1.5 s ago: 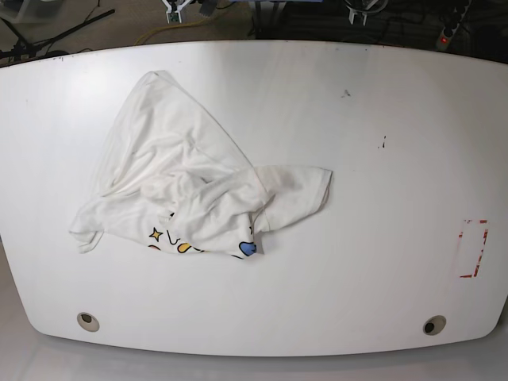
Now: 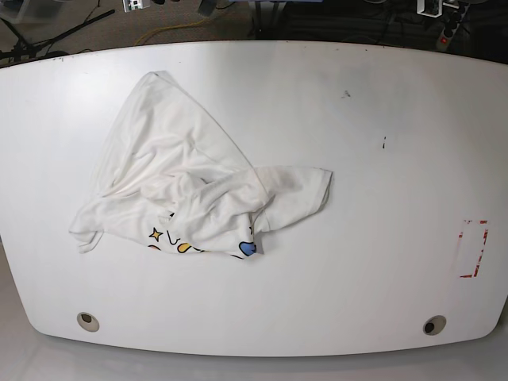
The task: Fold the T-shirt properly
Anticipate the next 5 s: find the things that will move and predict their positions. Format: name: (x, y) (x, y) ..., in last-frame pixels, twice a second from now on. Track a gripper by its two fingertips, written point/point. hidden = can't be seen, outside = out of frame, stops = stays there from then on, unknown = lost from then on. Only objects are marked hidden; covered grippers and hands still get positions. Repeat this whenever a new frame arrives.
white printed T-shirt: (193, 179) (193, 179) (193, 179) (193, 179) (193, 179) (192, 180) (190, 181) (188, 183) (188, 194) (204, 215) (237, 233)
robot's left gripper: (426, 26)/(394, 20) (430, 58)/(396, 53) (424, 86)/(391, 80) (428, 102)/(387, 96) (428, 103)/(388, 96) (427, 102)/(387, 94) (424, 100)/(384, 92) (418, 100)/(377, 92) (407, 112)/(366, 103) (387, 127)/(346, 116) (385, 139)/(344, 128)
robot's right gripper: outside/(161, 1) (171, 40)/(159, 41) (167, 85)/(155, 88) (173, 140)/(146, 147) (176, 195)/(146, 204) (200, 213)/(174, 217) (199, 217)/(174, 215) (197, 216)/(194, 216) (204, 252)/(200, 253) (242, 341)/(238, 344) outside

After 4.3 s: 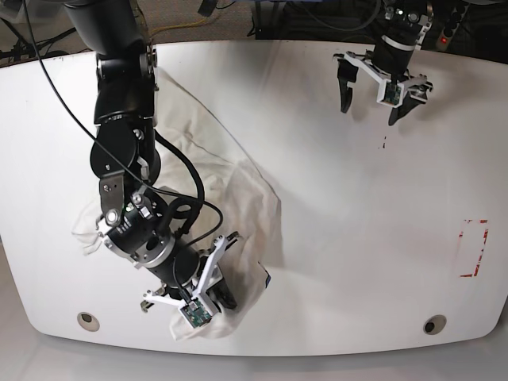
white printed T-shirt: (190, 210) (225, 222) (256, 250) (250, 247) (252, 246) (252, 246) (252, 246) (243, 243) (250, 251) (314, 302) (263, 302)
robot's left gripper: (391, 123)/(351, 112) (386, 138)/(345, 128) (355, 142)/(314, 128) (341, 143)/(303, 131) (352, 175)/(315, 169) (364, 207)/(328, 203) (352, 219)/(326, 216) (320, 215)/(319, 215) (362, 262)/(361, 262) (438, 340)/(437, 339) (425, 325)/(424, 325)
robot's right gripper: (229, 309)/(225, 312) outside outside outside outside outside outside outside outside outside outside

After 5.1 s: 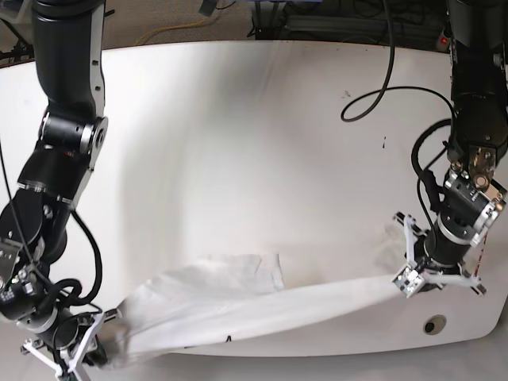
white printed T-shirt: (246, 299) (259, 234) (265, 207) (264, 197) (272, 187) (275, 184) (275, 183) (275, 183) (274, 183) stops
robot's left gripper: (415, 296)/(414, 295) (374, 191)/(374, 190) (365, 145)/(364, 143) (396, 164)/(362, 143) (427, 151)/(393, 131) (419, 123)/(391, 99) (468, 136)/(436, 120) outside/(476, 158) (488, 196)/(451, 193) (462, 194)/(429, 193) (455, 187)/(433, 186)
robot's right gripper: (99, 361)/(95, 362) (101, 232)/(98, 232) (102, 174)/(98, 174) (111, 180)/(77, 178) (117, 118)/(90, 111) (140, 102)/(115, 93) (173, 102)/(149, 96) (170, 95)/(164, 93) (163, 96)/(163, 96) (156, 104)/(155, 104) (155, 103)/(155, 102)

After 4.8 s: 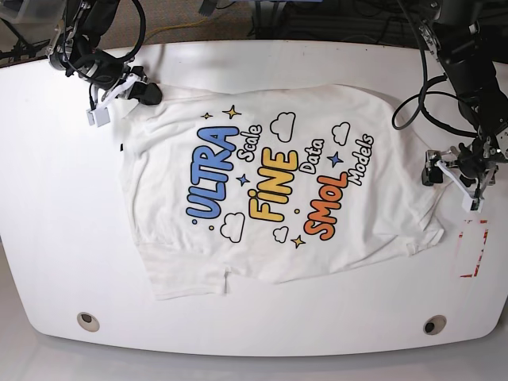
white printed T-shirt: (272, 183) (274, 174) (276, 166) (279, 157) (274, 163) (269, 169) (265, 175) (260, 180) (257, 184) stops
robot's left gripper: (462, 190)/(429, 189) (438, 177)/(436, 177) (480, 148)/(478, 148) (486, 118)/(484, 118) (474, 95)/(472, 94) (474, 136)/(472, 136) (456, 170)/(455, 170) (429, 179)/(427, 178) (437, 171)/(435, 171) (436, 166)/(434, 166) (435, 166)/(434, 165)
robot's right gripper: (155, 103)/(155, 102) (152, 104)/(152, 104) (131, 119)/(130, 119) (124, 90)/(123, 91) (113, 83)/(112, 84) (109, 109)/(108, 109) (101, 138)/(100, 138) (106, 167)/(105, 167) (102, 173)/(84, 167) (124, 120)/(102, 117) (143, 131)/(123, 128)

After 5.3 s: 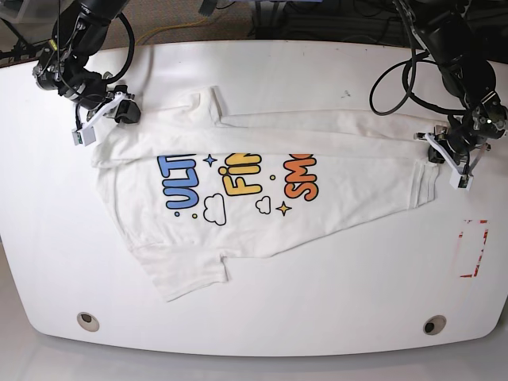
white printed T-shirt: (256, 183) (255, 180) (256, 182) (257, 185) (257, 187) (257, 189) (259, 189) (262, 184) (261, 155) (259, 140) (259, 137)
robot's left gripper: (435, 166)/(434, 165) (435, 161)/(433, 161) (435, 161)/(434, 161) (435, 158)/(433, 158) (443, 167)/(441, 167) (463, 172)/(436, 166) (455, 154)/(430, 149) (442, 140)/(439, 139) (451, 106)/(447, 104) (456, 96)/(441, 90) (471, 117)/(447, 107)
robot's right gripper: (135, 121)/(129, 120) (128, 128)/(127, 128) (124, 167)/(123, 167) (125, 190)/(114, 189) (100, 158)/(82, 157) (114, 151)/(94, 150) (118, 151)/(107, 150) (112, 144)/(111, 144) (99, 102)/(97, 102) (107, 83)/(97, 84) (104, 111)/(70, 113)

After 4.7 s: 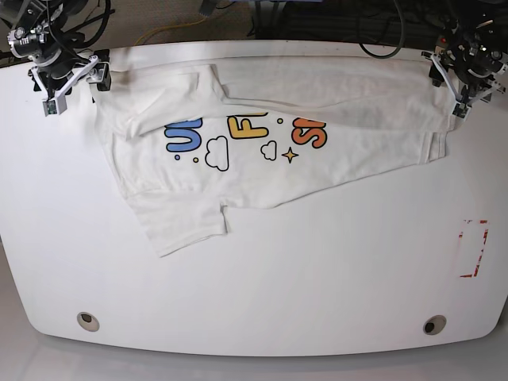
robot's left gripper: (461, 100)/(439, 90) (476, 149)/(451, 140) (477, 186)/(453, 181) (471, 183)/(448, 178) (472, 184)/(442, 177) (445, 189)/(413, 182) (412, 185)/(382, 174) (396, 178)/(395, 178) (405, 184)/(404, 183) (427, 177)/(399, 166) (431, 176)/(404, 166)
robot's right gripper: (105, 89)/(71, 91) (111, 139)/(78, 141) (121, 194)/(93, 195) (136, 219)/(112, 218) (165, 221)/(142, 219) (163, 217)/(159, 217) (160, 216)/(160, 216) (160, 216)/(160, 216) (157, 215)/(156, 215) (148, 214)/(147, 215) (149, 212)/(148, 212)

